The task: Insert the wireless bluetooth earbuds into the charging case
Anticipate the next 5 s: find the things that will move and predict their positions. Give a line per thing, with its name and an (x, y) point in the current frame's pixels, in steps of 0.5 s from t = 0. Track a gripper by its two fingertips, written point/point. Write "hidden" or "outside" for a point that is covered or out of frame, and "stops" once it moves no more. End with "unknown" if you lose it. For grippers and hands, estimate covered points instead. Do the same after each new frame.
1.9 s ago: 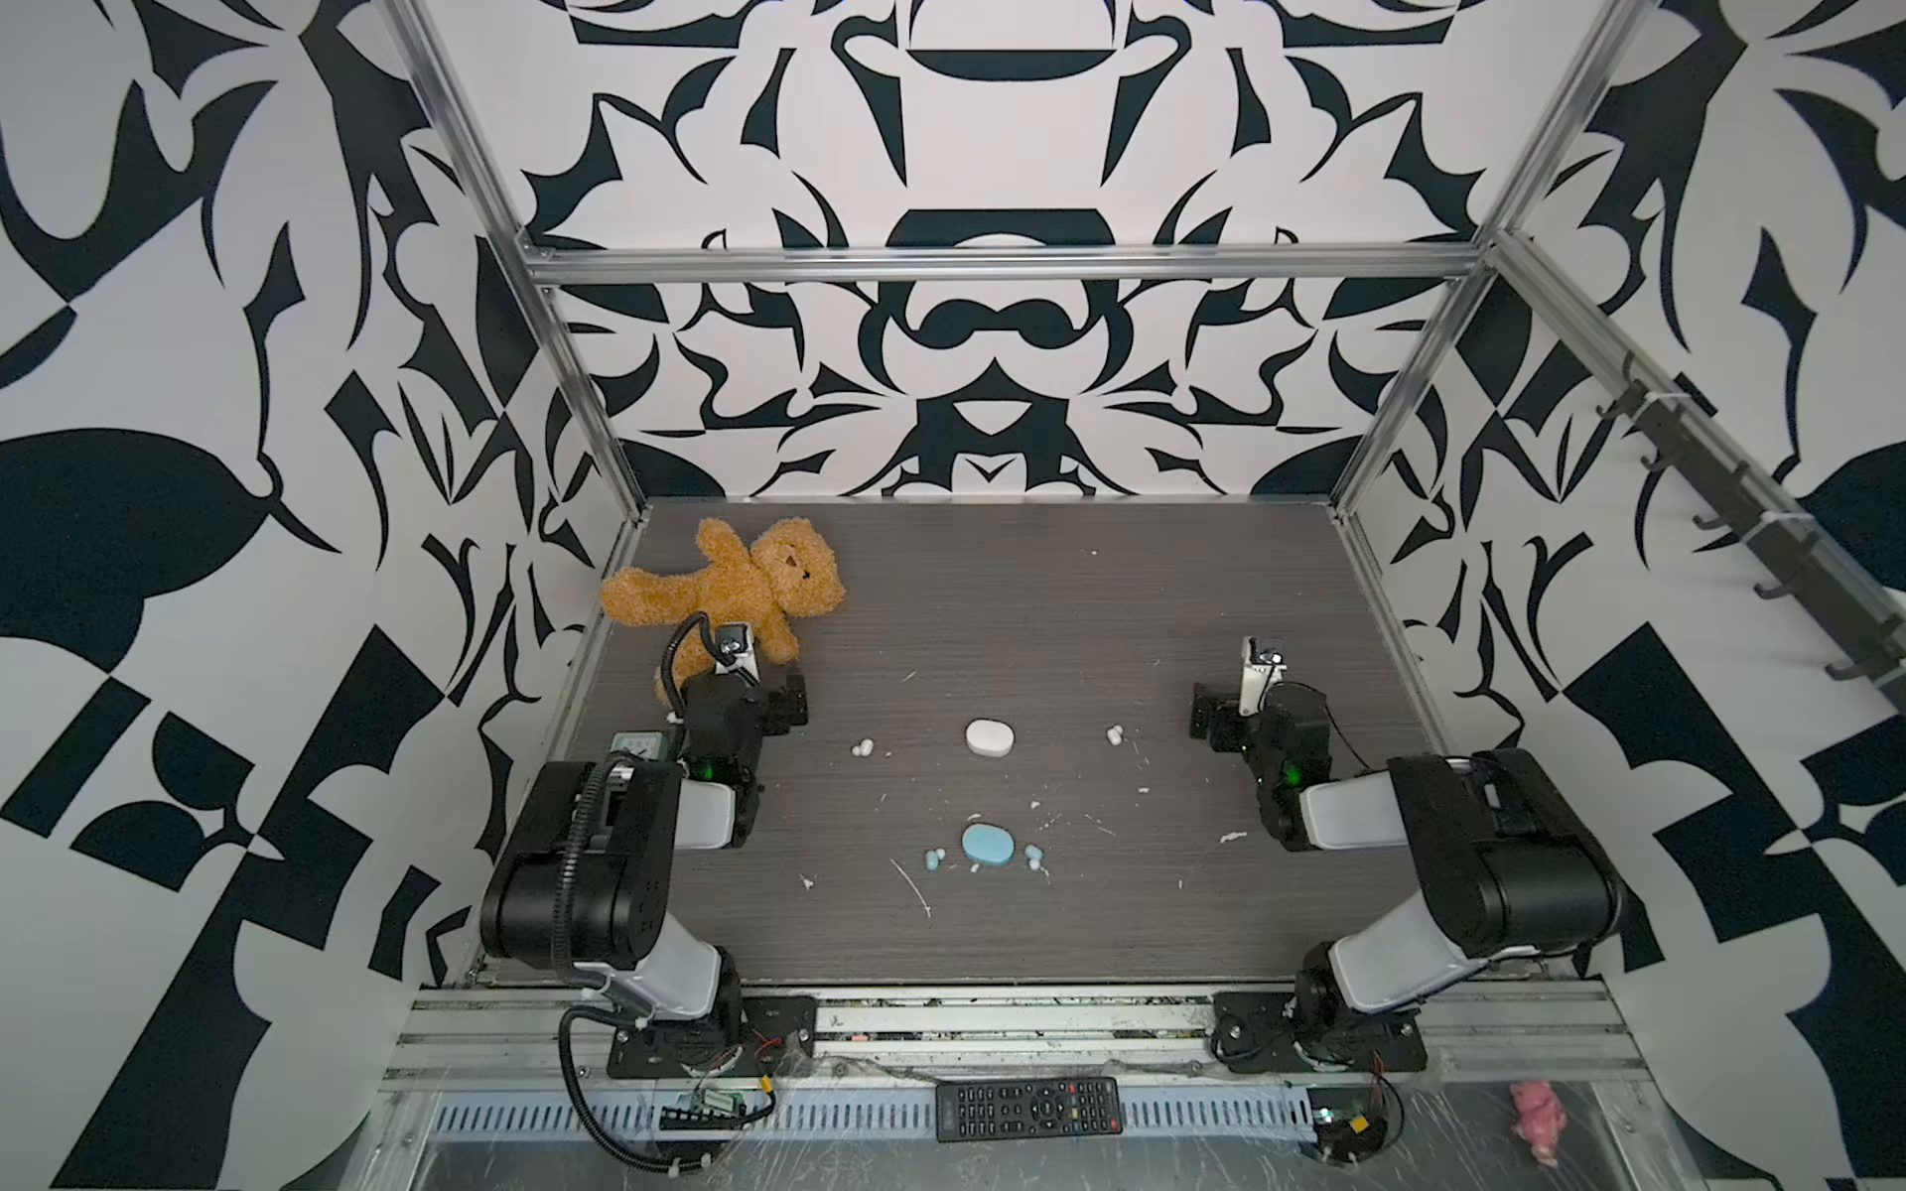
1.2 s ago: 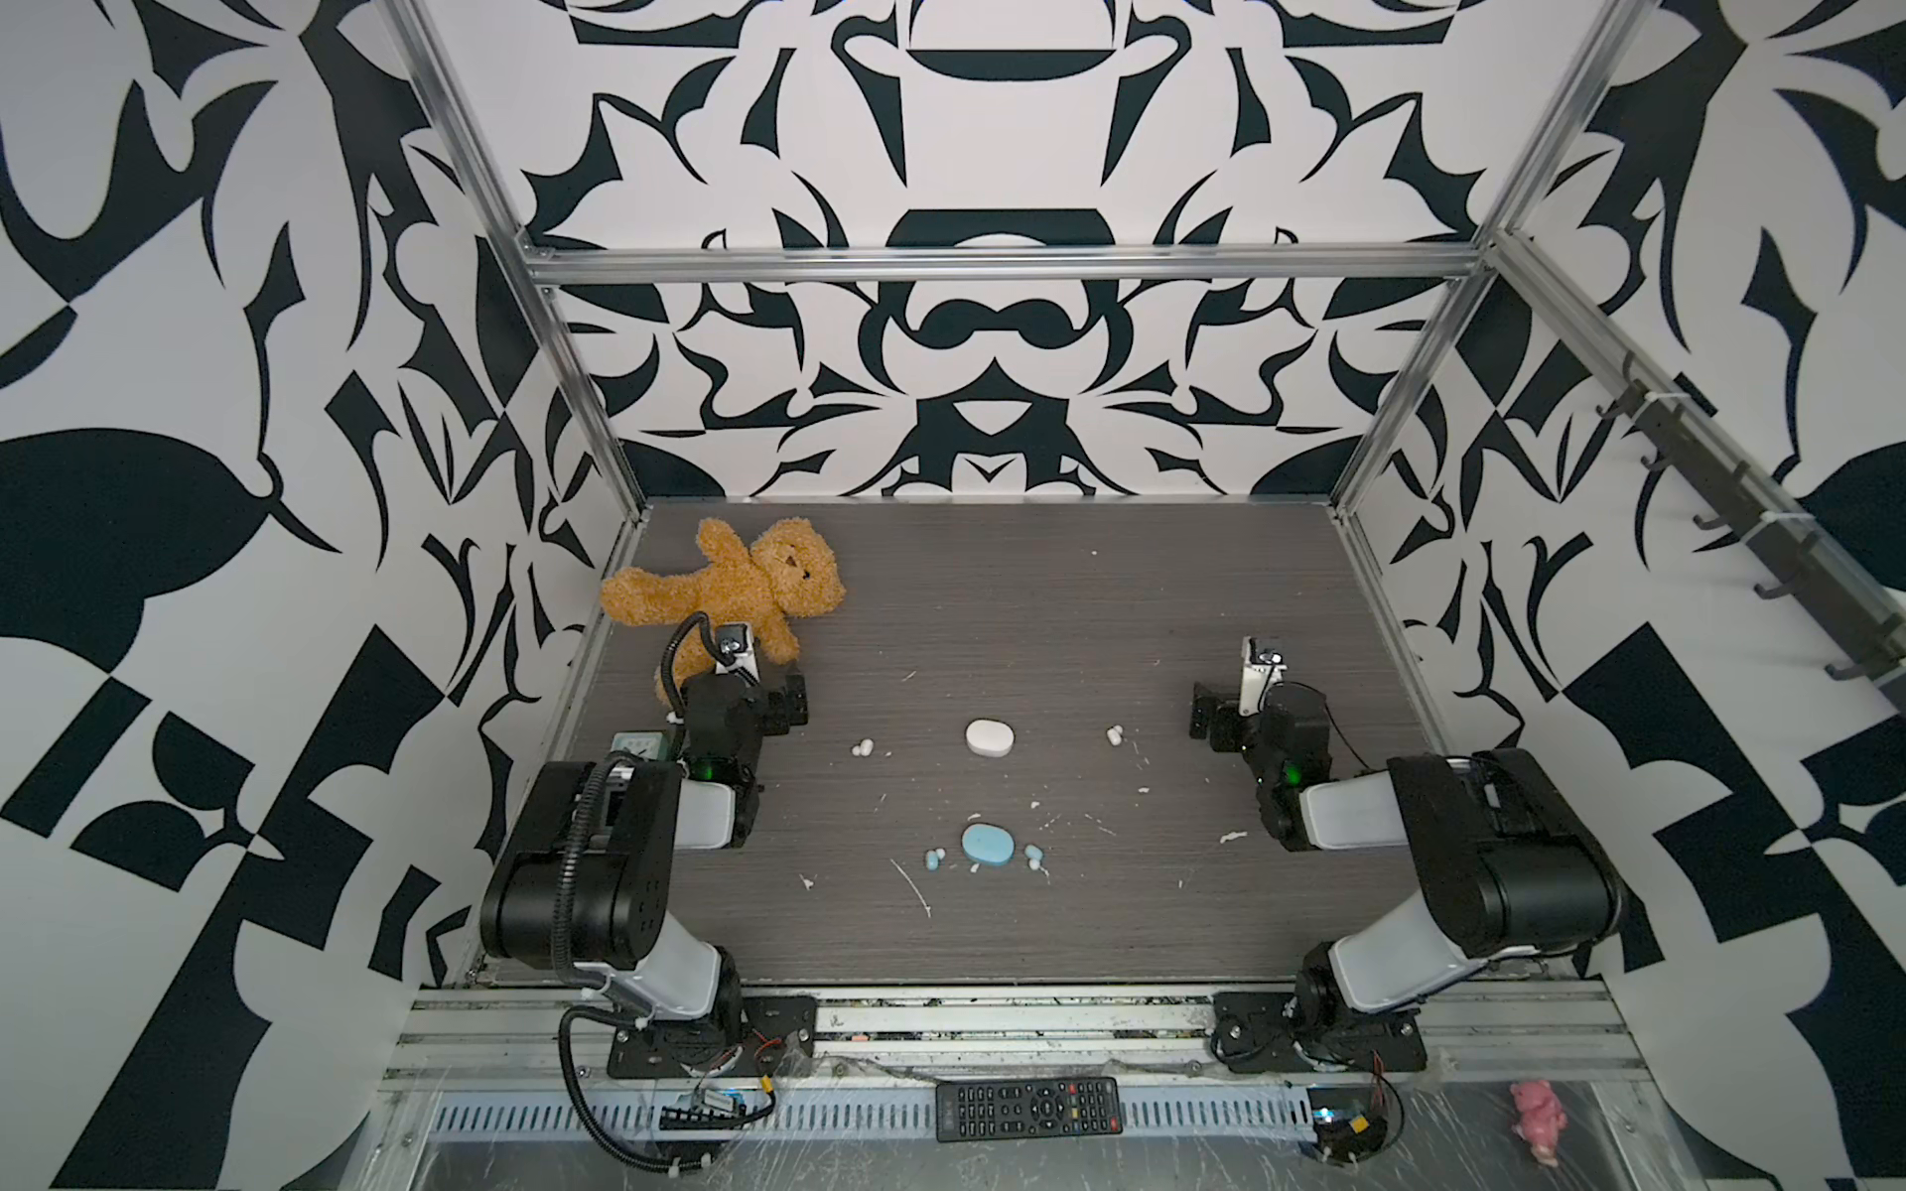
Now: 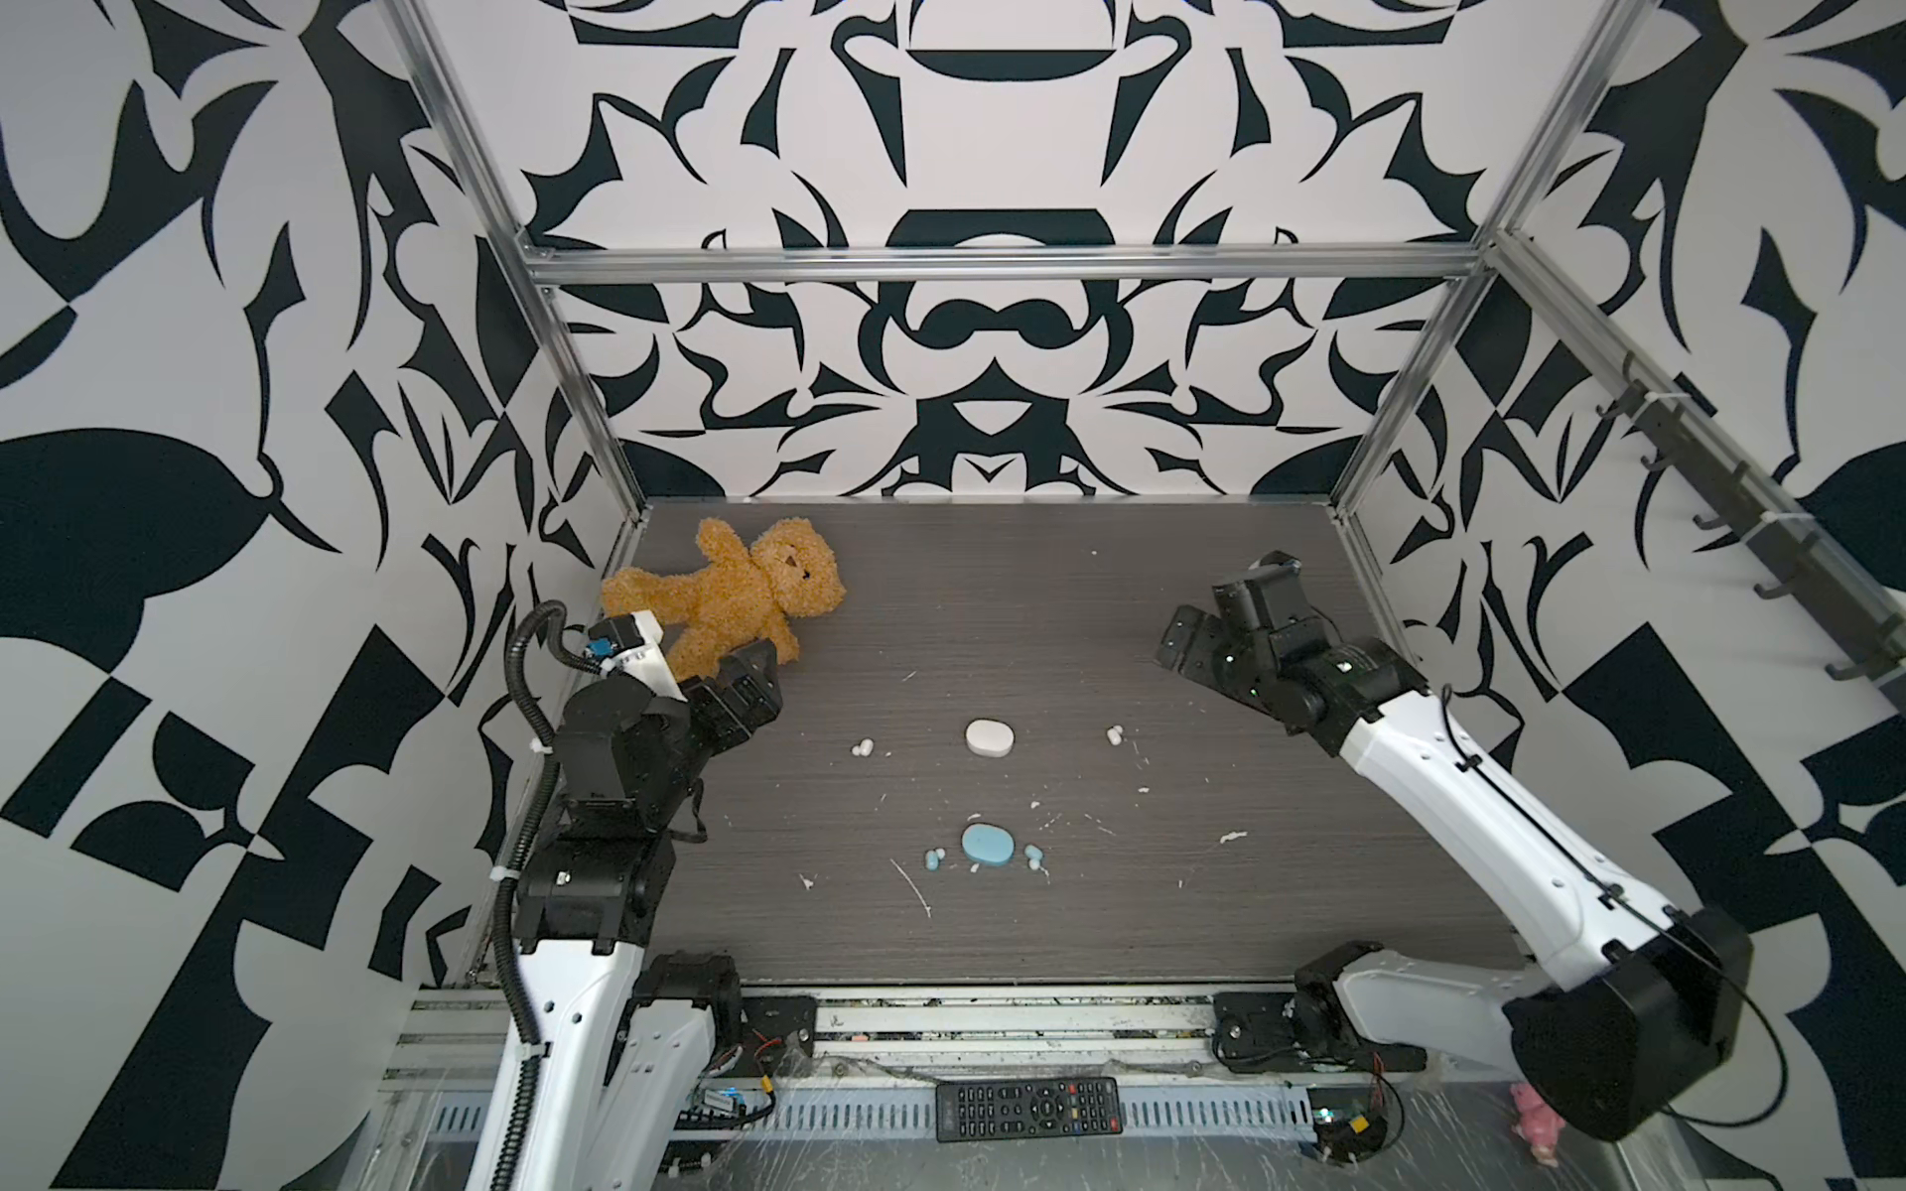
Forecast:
robot's left gripper: (700, 680)/(770, 646) (693, 757)/(769, 715) (701, 764)/(778, 722) (706, 769)/(783, 728) stops
robot's right gripper: (1165, 638)/(1242, 672) (1022, 693)/(1104, 710) (969, 720)/(1047, 730) (957, 739)/(1024, 744) (953, 737)/(1012, 741) (957, 738)/(1012, 741) stops

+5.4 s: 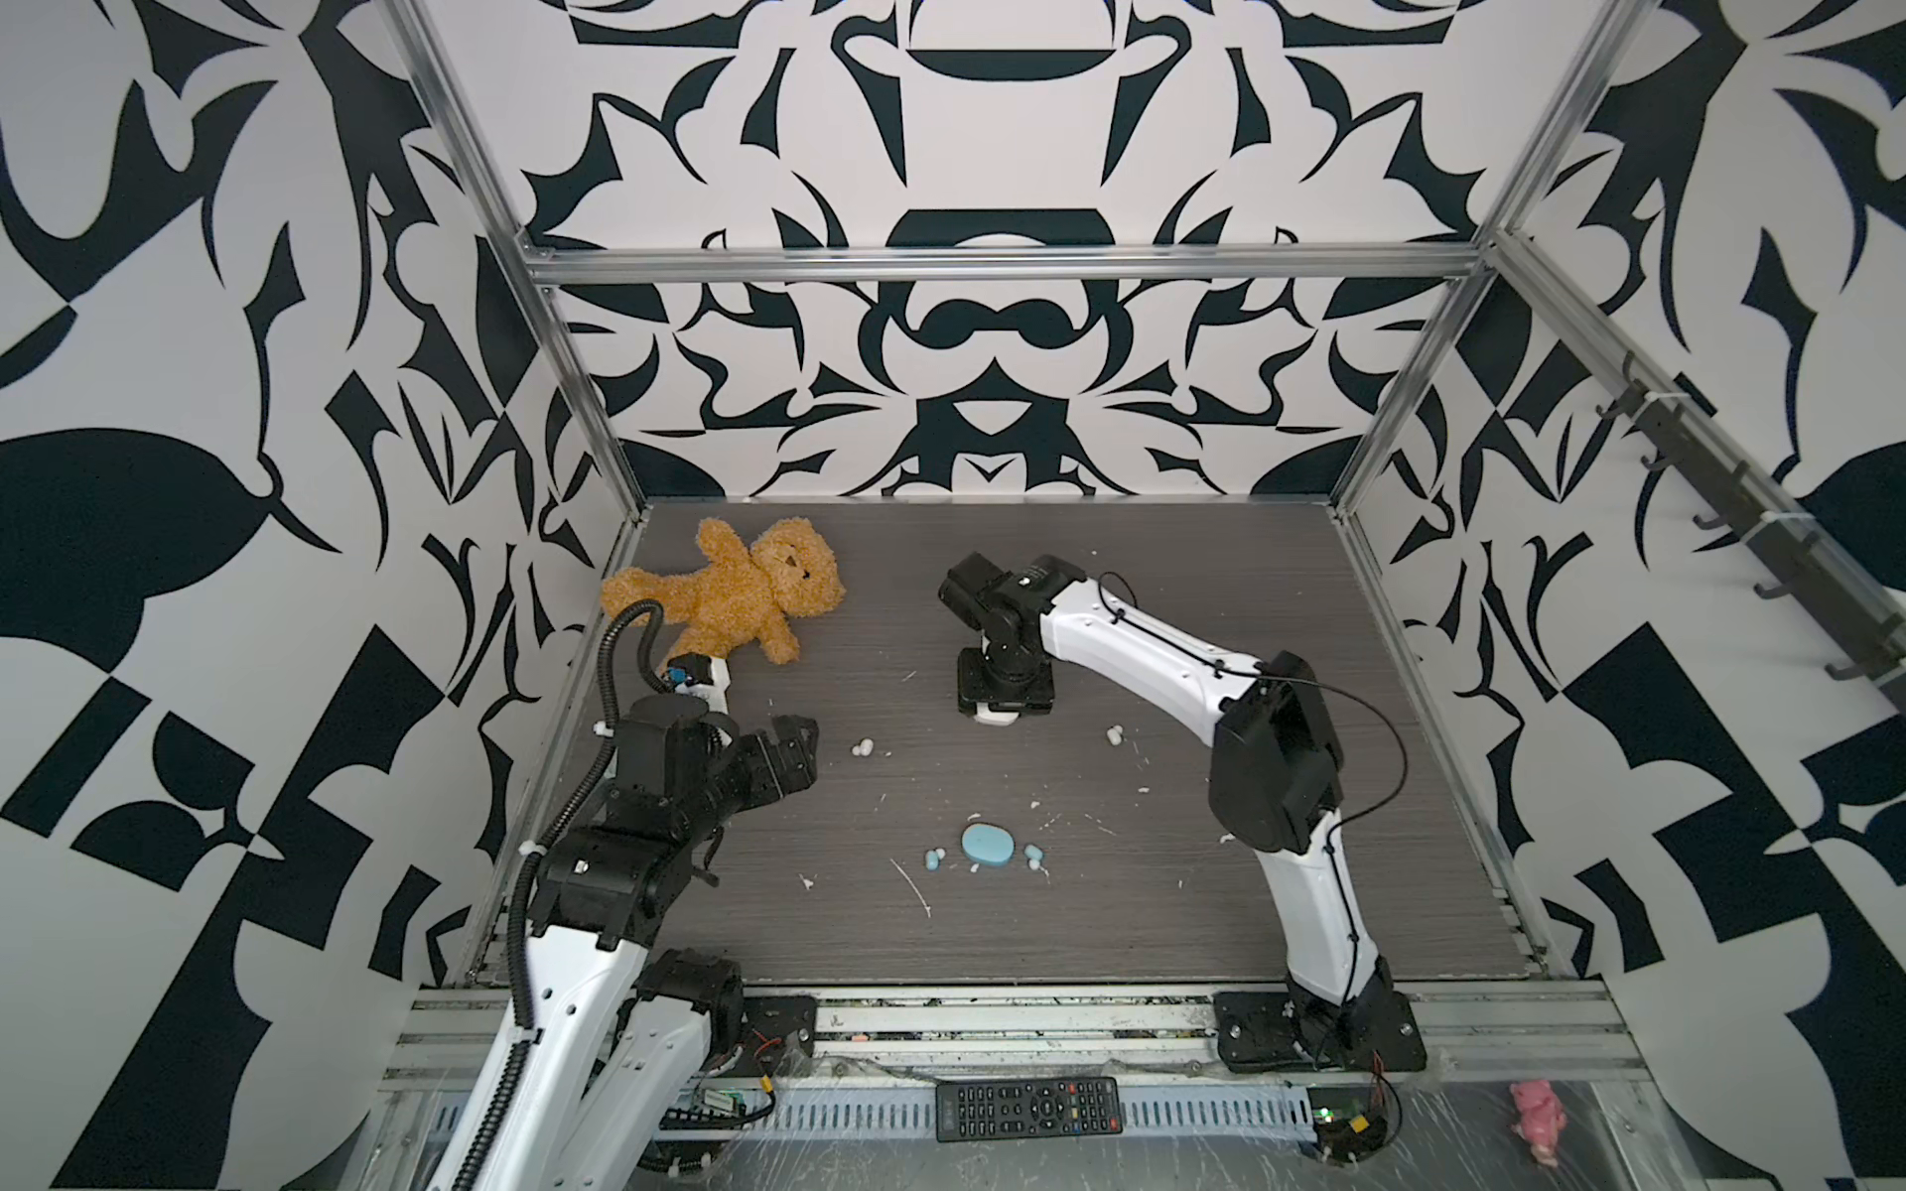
white charging case: (995, 709) (984, 696) hidden hidden hidden hidden hidden hidden hidden (932, 774) (936, 785)
robot's left gripper: (738, 748)/(816, 727) (817, 721)/(882, 785) (884, 732)/(923, 821) (906, 711)/(940, 795) (917, 719)/(943, 783) (925, 733)/(943, 783) (926, 739)/(942, 781) (927, 740)/(942, 780) (927, 739)/(941, 779) (923, 755)/(939, 795) (933, 780)/(949, 818)
robot's right gripper: (970, 710)/(1017, 711) (969, 698)/(1012, 697) (936, 740)/(966, 733) (921, 760)/(949, 751) (916, 768)/(944, 760) (914, 769)/(942, 760) (913, 772)/(941, 761) (913, 772)/(941, 761) (897, 772)/(937, 758) (934, 745)/(979, 712) (983, 788)/(1015, 733)

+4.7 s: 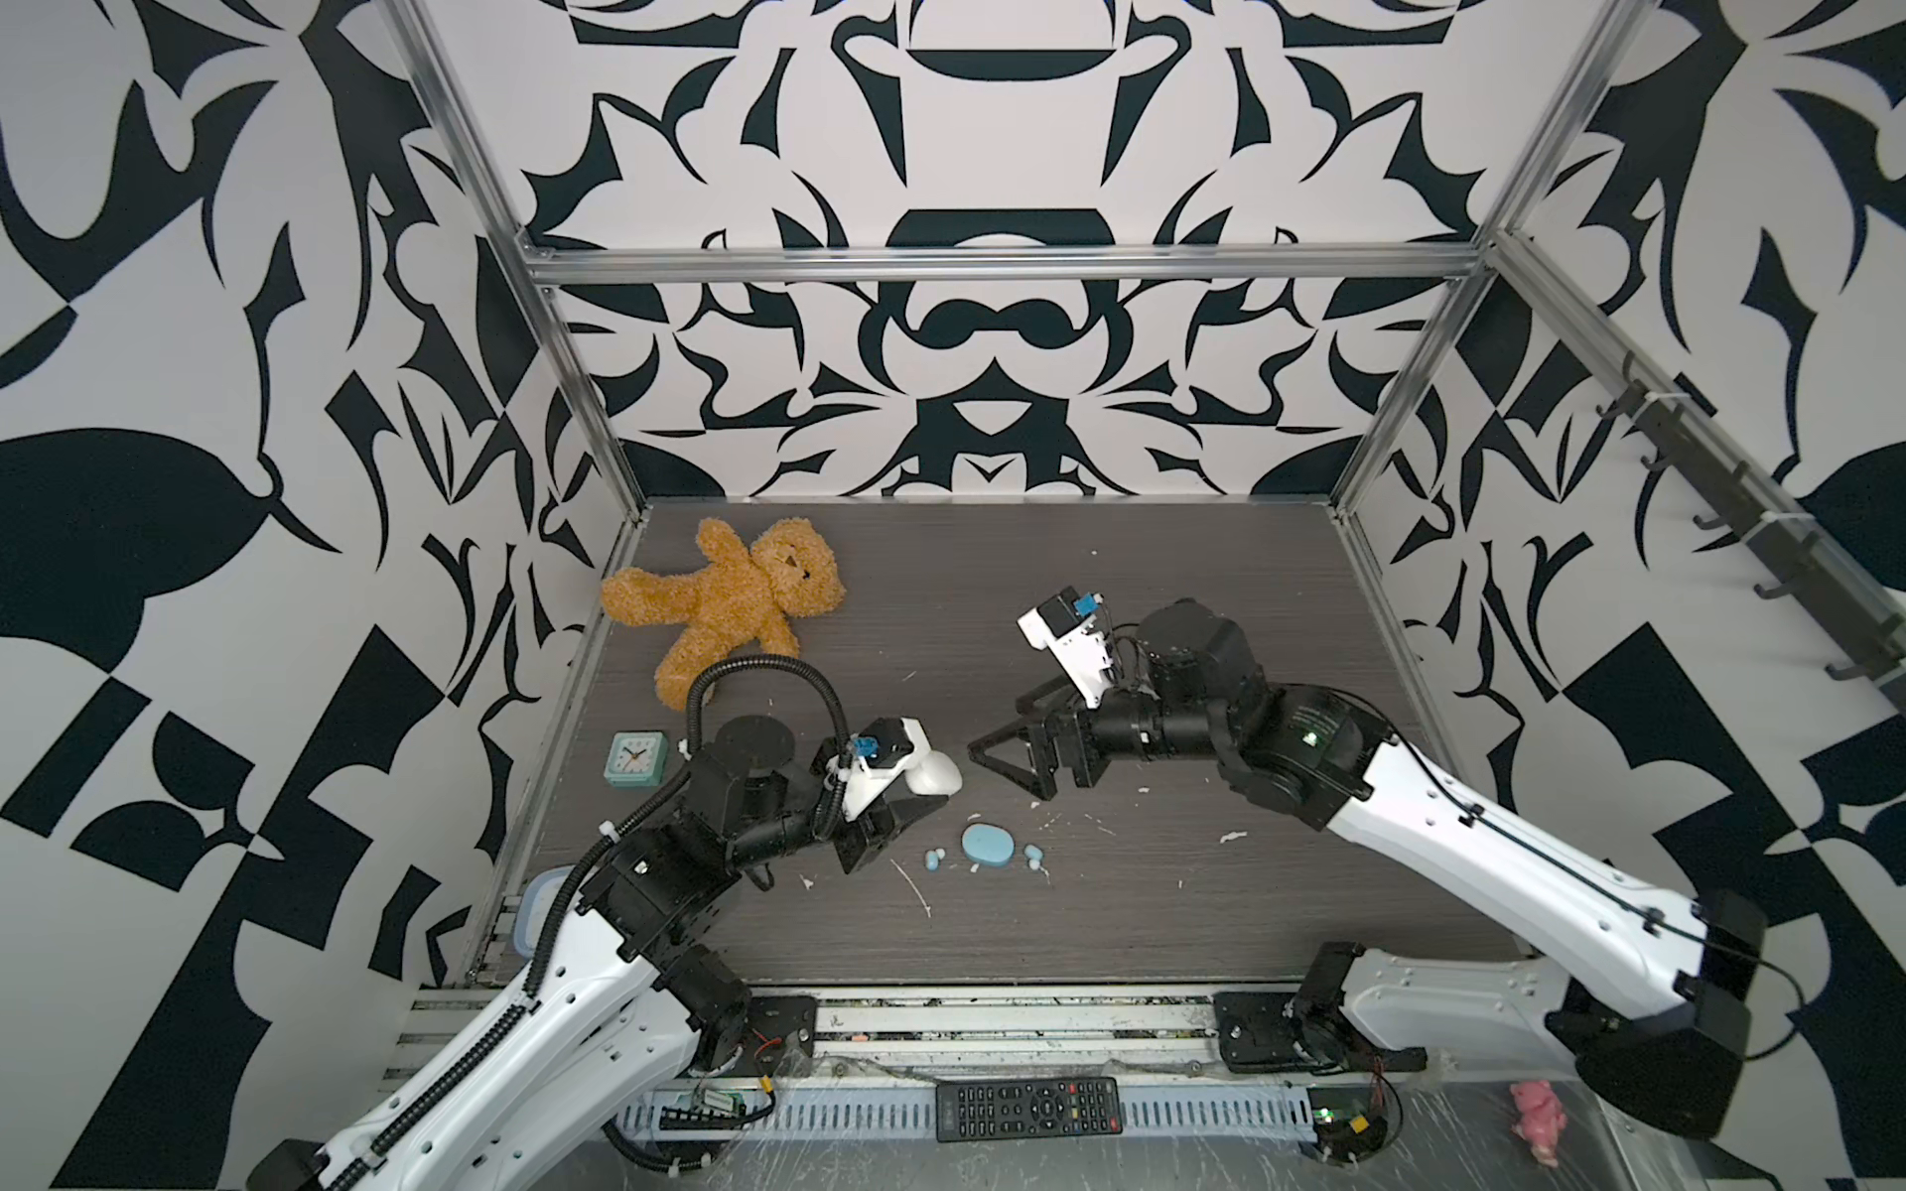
white charging case: (932, 774) (938, 792) stops
robot's left gripper: (927, 760)/(944, 799) (937, 791)/(950, 831) stops
robot's right gripper: (971, 751)/(1015, 708) (978, 809)/(1002, 749) (963, 846)/(978, 777) (956, 842)/(975, 776) (955, 834)/(978, 769) (957, 830)/(982, 766) (957, 828)/(983, 763) stops

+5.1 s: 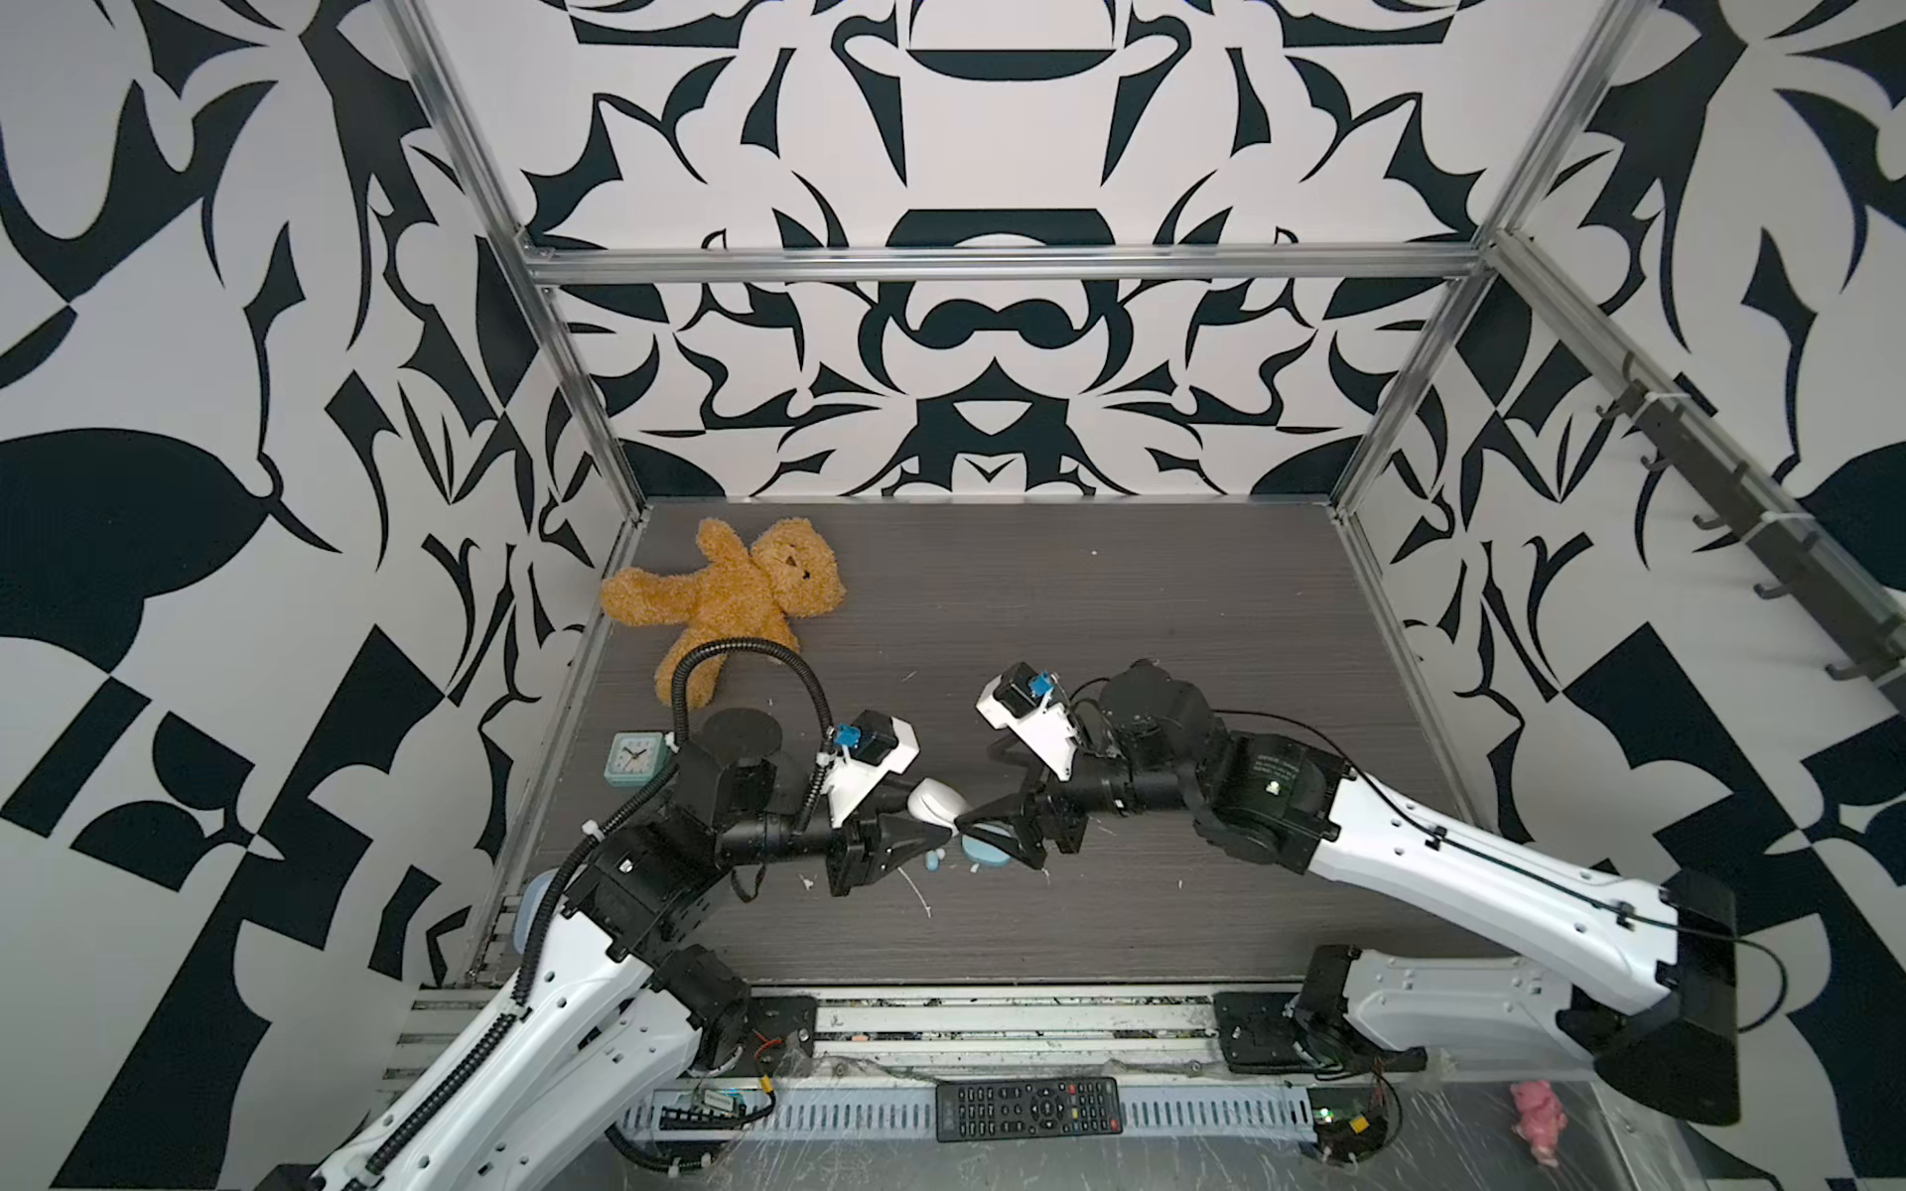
white charging case: (935, 804) (935, 804) (935, 813) (947, 819) (950, 822) (951, 823) (953, 825) (962, 763) (972, 700) (990, 667) (983, 695)
robot's left gripper: (938, 800)/(950, 838) (938, 800)/(949, 838) (936, 812)/(947, 849) (945, 823)/(953, 862) (949, 827)/(955, 866) (951, 828)/(956, 866) (950, 829)/(955, 869) (919, 768)/(947, 867) (772, 676)/(861, 715) (685, 677)/(784, 669) (691, 680)/(789, 672)
robot's right gripper: (959, 815)/(991, 751) (961, 813)/(994, 749) (964, 801)/(1000, 738) (965, 791)/(994, 742) (965, 800)/(976, 771) (964, 802)/(970, 785) (965, 797)/(967, 791) (981, 731)/(984, 725) (987, 674)/(991, 669) (1003, 649)/(1005, 644) (990, 674)/(991, 669)

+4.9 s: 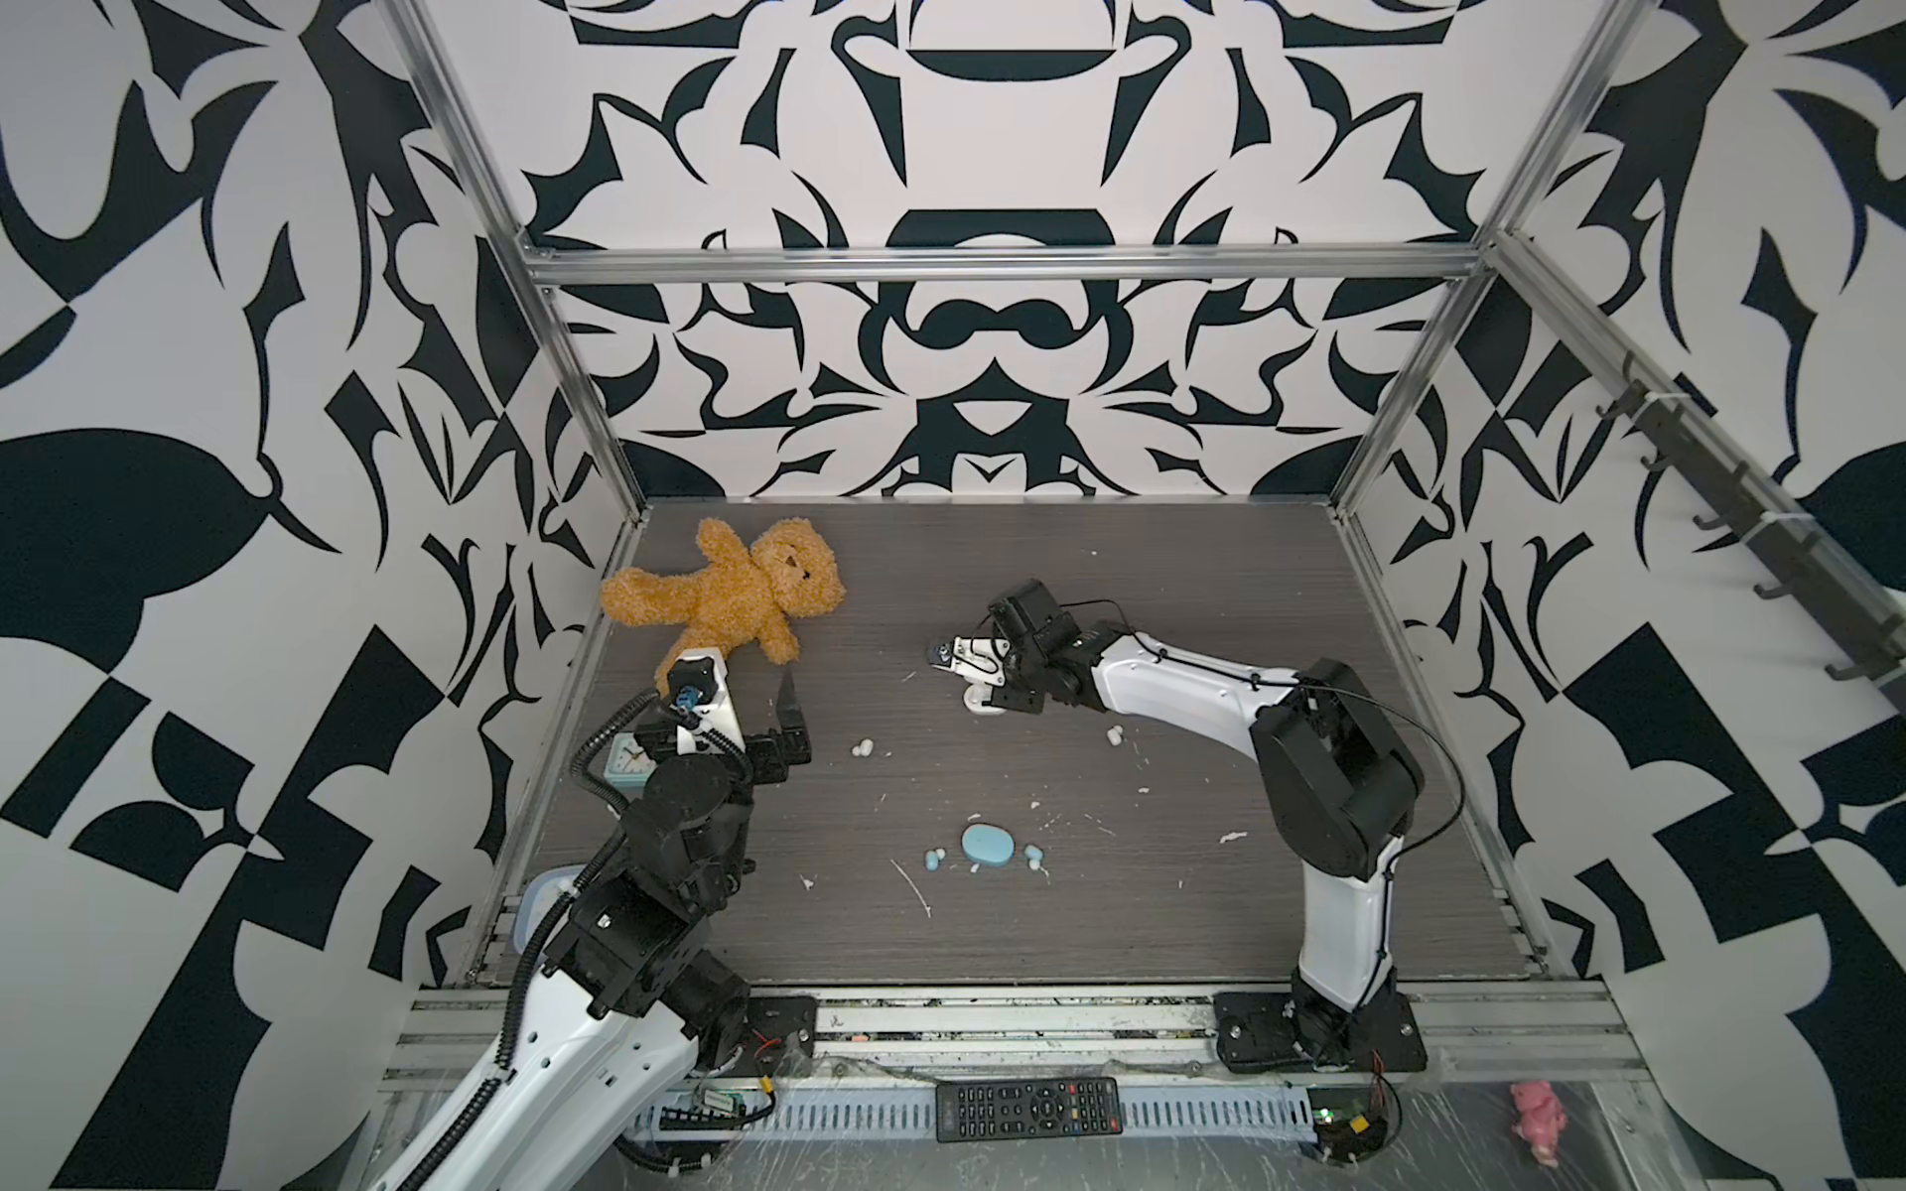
robot's left gripper: (691, 680)/(789, 673) (698, 680)/(795, 675) (702, 679)/(799, 675) (704, 679)/(801, 676) (706, 679)/(802, 676) (722, 679)/(817, 682) (743, 712)/(834, 717) (743, 732)/(833, 735) (762, 736)/(849, 743) (797, 743)/(879, 758) (786, 734)/(870, 748)
robot's right gripper: (990, 671)/(991, 666) (988, 685)/(989, 680) (985, 687)/(986, 682) (983, 693)/(985, 679) (981, 688)/(985, 661) (971, 652)/(1008, 578) (1041, 646)/(1114, 610) (1078, 719)/(1155, 705) (1097, 750)/(1176, 748) (1106, 753)/(1171, 753) (1083, 747)/(1136, 750)

